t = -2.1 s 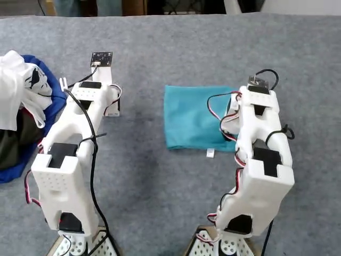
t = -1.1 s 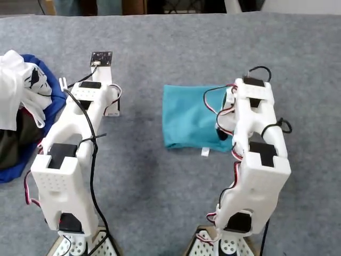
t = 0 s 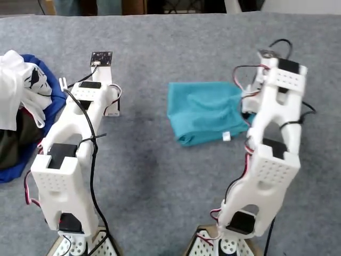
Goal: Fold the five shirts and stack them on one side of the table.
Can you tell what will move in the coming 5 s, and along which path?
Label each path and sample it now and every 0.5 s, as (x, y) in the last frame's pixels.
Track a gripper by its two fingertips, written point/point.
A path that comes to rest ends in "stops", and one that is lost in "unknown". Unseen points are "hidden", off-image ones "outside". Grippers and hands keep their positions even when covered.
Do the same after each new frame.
folded teal shirt: (210, 111) (202, 114) (203, 114) (206, 113) (204, 112) (202, 111) (202, 111) (201, 111) (202, 111) (202, 111) (200, 108)
left gripper: (100, 114)/(107, 114) (109, 97)/(116, 98) (142, 94)/(149, 94) (162, 100)/(168, 101) (161, 100)/(166, 101) (156, 99)/(161, 99) (152, 94)/(159, 94) (146, 87)/(154, 89) (147, 95)/(155, 96) (140, 93)/(148, 94) (119, 87)/(127, 88)
right gripper: (256, 104)/(260, 106) (227, 98)/(232, 99) (232, 101)/(237, 102) (245, 106)/(250, 108) (246, 113)/(251, 115) (242, 118)/(250, 121) (241, 113)/(255, 116) (240, 104)/(255, 107) (234, 109)/(244, 111) (237, 107)/(242, 108) (236, 100)/(241, 101)

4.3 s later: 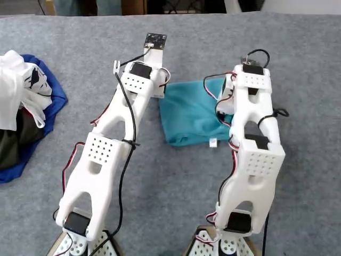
folded teal shirt: (202, 111) (201, 109) (199, 107) (198, 105) (218, 102) (236, 103) (243, 101) (248, 104) stops
left gripper: (148, 95)/(156, 96) (126, 89)/(134, 90) (105, 84)/(112, 84) (83, 78)/(91, 77) (83, 78)/(91, 77) (83, 78)/(91, 78) (80, 79)/(88, 78) (62, 77)/(71, 76) (12, 74)/(26, 68) outside outside
right gripper: (237, 109)/(242, 110) (236, 102)/(241, 103) (235, 95)/(240, 96) (234, 88)/(239, 89) (254, 89)/(259, 91) (275, 93)/(279, 96) (281, 90)/(285, 92) (282, 92)/(289, 96) (280, 89)/(291, 93) (278, 81)/(289, 85) (277, 78)/(288, 82)

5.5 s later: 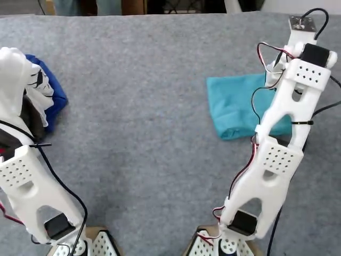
white shirt with black print: (20, 86) (23, 87) (22, 87) (22, 87) (22, 87) (21, 84) (21, 82) (22, 80) (28, 69) (73, 64) (158, 71)
olive green printed shirt: (17, 131) (20, 132) (20, 132) (20, 132) (19, 132) (20, 132) (28, 130) (30, 128) (30, 127) (30, 126) (28, 123)
left gripper: outside (2, 76)/(6, 72) outside outside outside outside outside outside outside outside (1, 111)/(12, 103)
right gripper: (277, 78)/(288, 82) (233, 67)/(246, 69) (122, 83)/(133, 77) (12, 98)/(21, 85) (6, 113)/(15, 98) (13, 102)/(20, 92) (18, 91)/(22, 85) (23, 83)/(27, 78) (35, 46)/(41, 40) (85, 1)/(95, 0) (152, 0)/(165, 0)

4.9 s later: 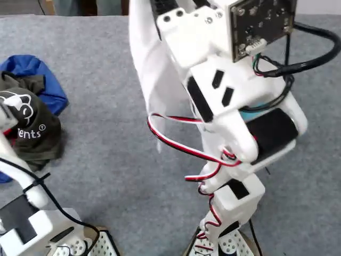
white shirt with black print: (163, 69) (137, 76) (157, 89) (151, 101) (111, 107) (101, 122) (121, 130) (128, 129) (128, 129) (144, 127) (152, 130)
olive green printed shirt: (29, 123) (25, 124) (12, 124) (6, 131) (3, 136) stops
left gripper: (1, 110)/(13, 101) (2, 114)/(7, 110) outside outside outside outside outside outside outside outside outside
right gripper: (151, 0)/(164, 0) (158, 0)/(170, 0) (158, 21)/(170, 10) (146, 38)/(159, 25) (87, 43)/(98, 27) (117, 78)/(123, 70) (184, 114)/(191, 110) (157, 116)/(169, 109) (96, 151)/(101, 140) (132, 128)/(135, 124) (155, 137)/(161, 132)

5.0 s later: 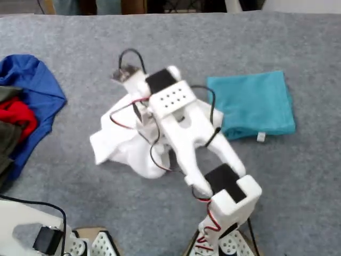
white shirt with black print: (152, 130) (152, 131) (152, 132) (151, 132) (151, 133) (151, 133) (150, 132) (148, 130) (101, 139) (76, 147) (113, 147)
right gripper: (155, 137)/(161, 132) (133, 144)/(140, 134) (118, 151)/(124, 139) (107, 159)/(112, 146) (97, 167)/(99, 154) (95, 165)/(97, 158) (87, 149)/(89, 144) (73, 124)/(75, 119) (0, 97)/(0, 87) (57, 76)/(62, 71) (190, 104)/(195, 100)

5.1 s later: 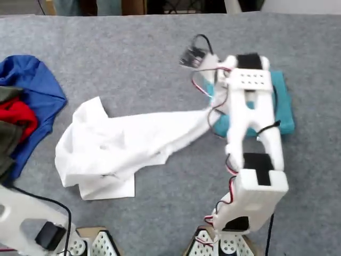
white shirt with black print: (120, 147) (123, 147) (123, 147) (123, 147) (123, 147) (123, 147) (123, 147) (123, 147) (122, 146) (117, 143) (114, 140)
left gripper: outside (22, 111)/(39, 111) (68, 157)/(87, 161) (70, 157)/(87, 162) (69, 163)/(84, 167) (69, 165)/(82, 169) (74, 169)/(82, 172) (75, 171)/(79, 173) (70, 164)/(73, 165) (43, 147)/(47, 149) (21, 136)/(26, 138)
right gripper: (217, 109)/(221, 106) (221, 115)/(225, 112) (221, 115)/(225, 112) (221, 115)/(225, 112) (221, 115)/(225, 112) (221, 115)/(225, 112) (221, 115)/(225, 112) (221, 115)/(225, 112) (221, 115)/(225, 112) (218, 114)/(222, 111) (215, 113)/(220, 109)

